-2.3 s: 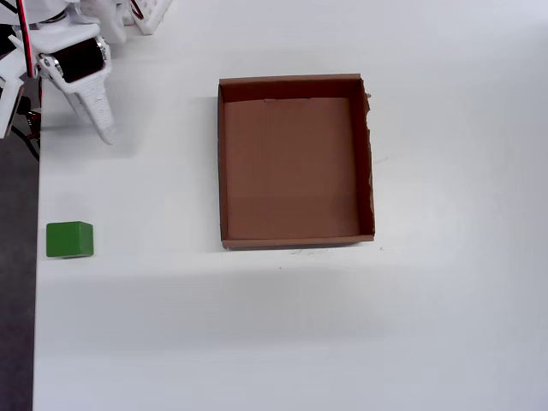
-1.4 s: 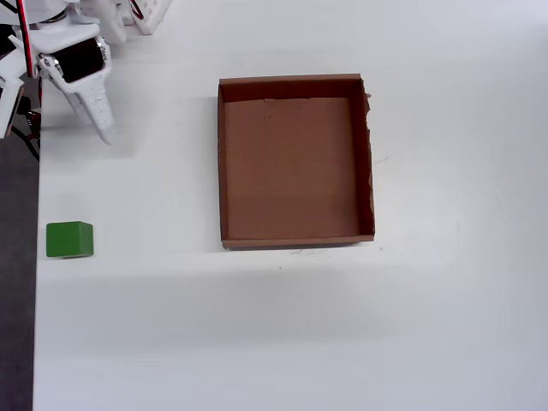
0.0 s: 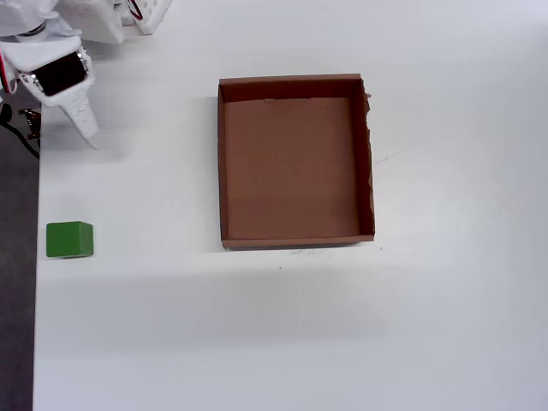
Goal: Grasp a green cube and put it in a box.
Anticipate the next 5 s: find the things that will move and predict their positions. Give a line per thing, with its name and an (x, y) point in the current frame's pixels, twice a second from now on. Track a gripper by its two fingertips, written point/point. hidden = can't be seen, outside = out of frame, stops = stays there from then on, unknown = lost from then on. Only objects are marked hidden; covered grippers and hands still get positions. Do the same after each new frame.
green cube: (69, 240) (69, 240) (69, 240) (69, 240) (69, 240) (70, 240) (81, 233) (172, 198) (262, 157) hidden hidden
white robot gripper: (98, 148)/(93, 142) (105, 175)/(98, 169) (87, 209)/(69, 201) (94, 232)/(60, 224) (101, 241)/(60, 235) (99, 244)/(63, 238) (106, 237)/(69, 231) (198, 188)/(159, 192) (283, 151)/(246, 159) (299, 146)/(259, 156) (276, 142)/(240, 149)

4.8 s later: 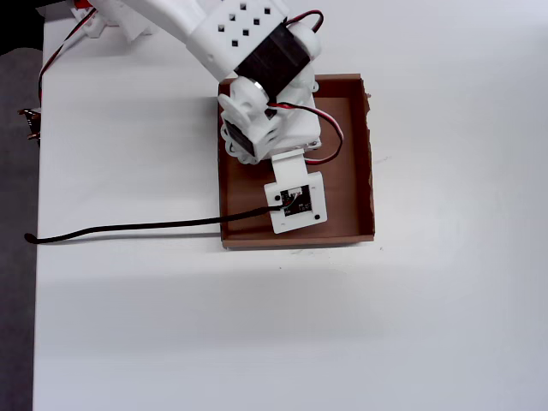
white robot gripper: (309, 144)/(266, 153) (227, 140)/(201, 142) (146, 135)/(136, 131) (127, 141)/(121, 134) stops

